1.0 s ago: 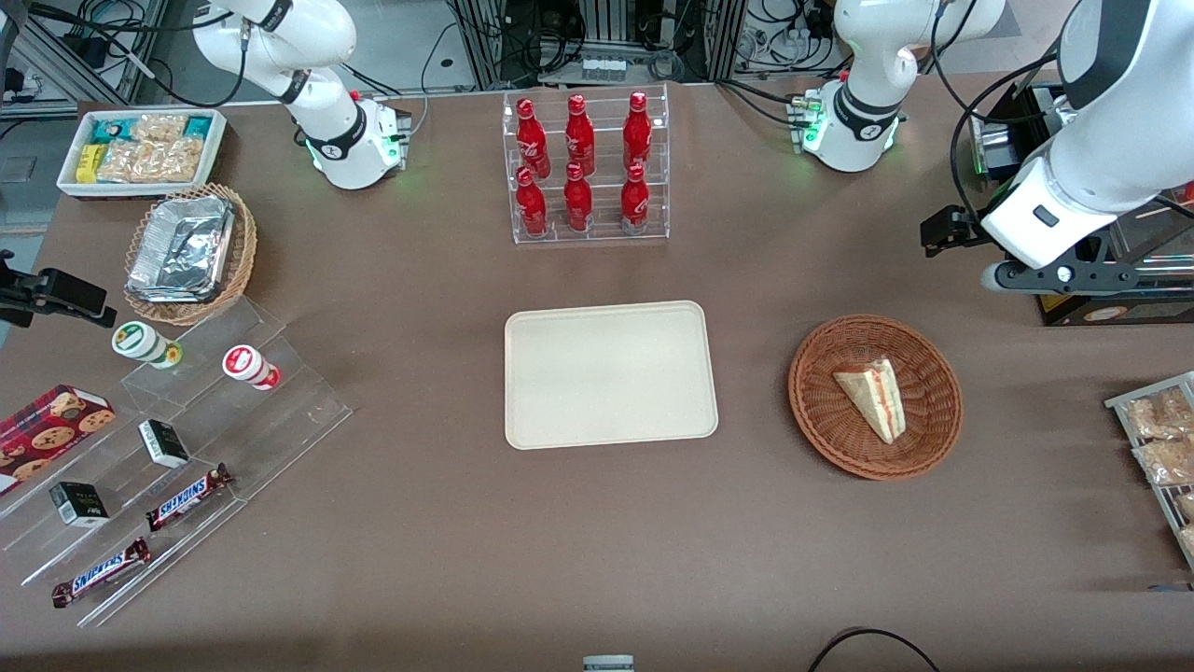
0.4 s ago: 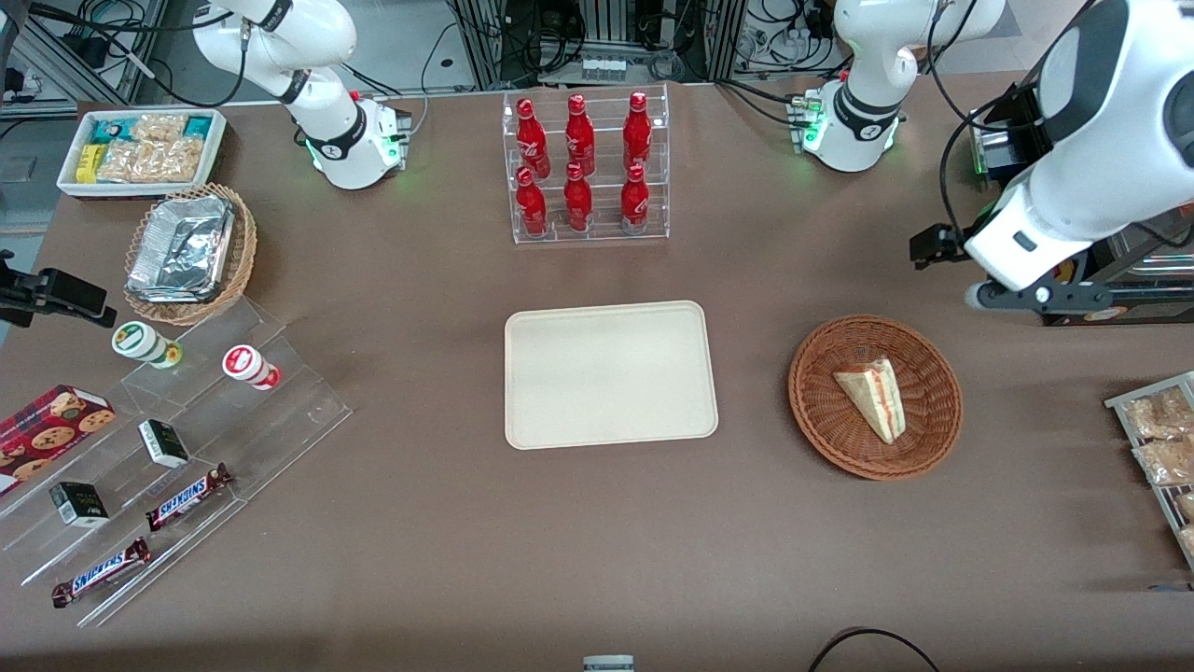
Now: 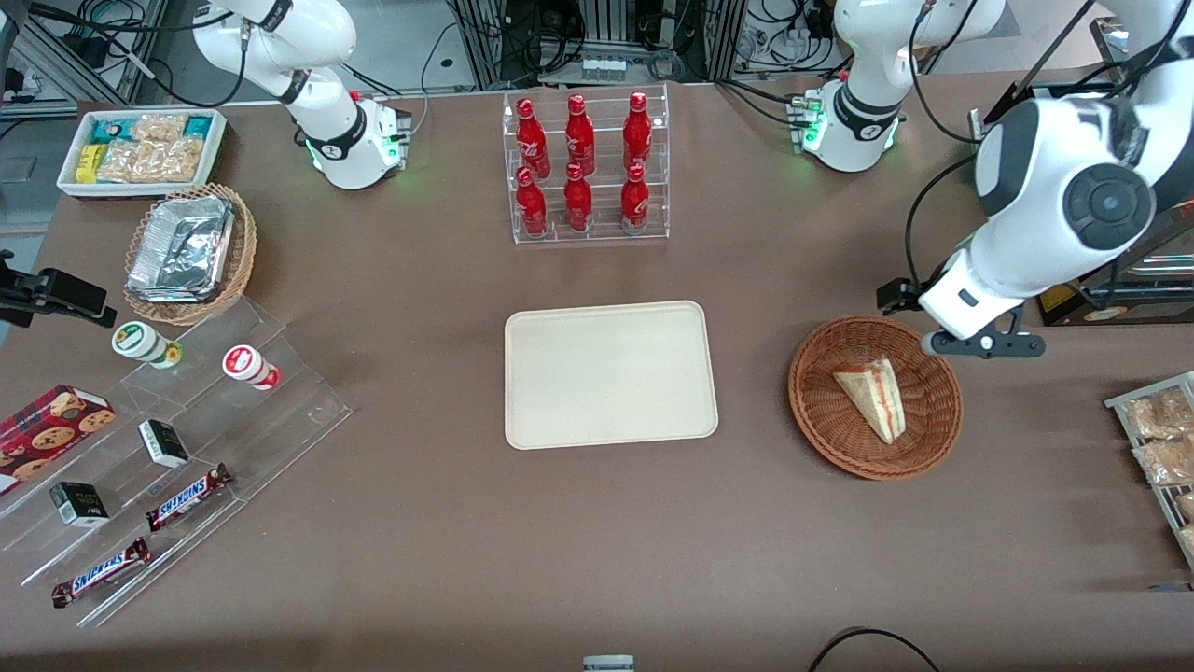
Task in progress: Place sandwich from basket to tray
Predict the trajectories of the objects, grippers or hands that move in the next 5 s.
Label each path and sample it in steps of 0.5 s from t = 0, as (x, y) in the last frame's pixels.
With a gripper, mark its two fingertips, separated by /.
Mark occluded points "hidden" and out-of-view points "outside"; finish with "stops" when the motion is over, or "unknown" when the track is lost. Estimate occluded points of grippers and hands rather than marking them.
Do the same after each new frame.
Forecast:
triangular sandwich: (873, 398) (873, 398) (873, 398) (873, 398) (873, 398) (873, 398) (876, 395) (840, 386) (752, 374) (672, 369) (628, 371)
gripper: (889, 309)/(952, 311) (872, 349)/(929, 347) (873, 385)/(915, 357) (870, 395)/(904, 361) (860, 396)/(894, 363) (859, 393)/(885, 368) (873, 383)/(883, 373) (857, 371)/(864, 365) (755, 349)/(763, 345) (660, 343)/(669, 340) (608, 348)/(616, 345)

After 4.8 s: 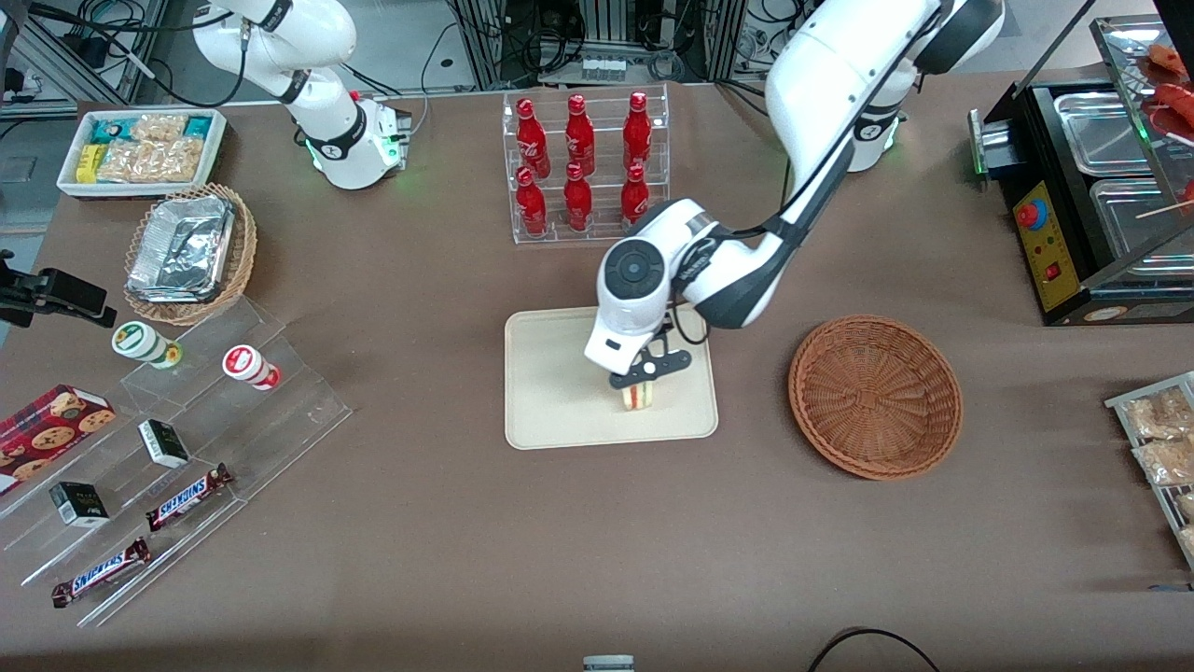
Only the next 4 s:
triangular sandwich: (634, 370) (622, 372) (610, 373) stops
gripper: (627, 348)/(635, 346) (604, 351)/(612, 348) (604, 353)/(612, 350) (590, 358)/(622, 347) (587, 344)/(643, 330) (680, 373)/(739, 357) (796, 345)/(862, 340) (894, 281)/(967, 286) (996, 233)/(1073, 241)

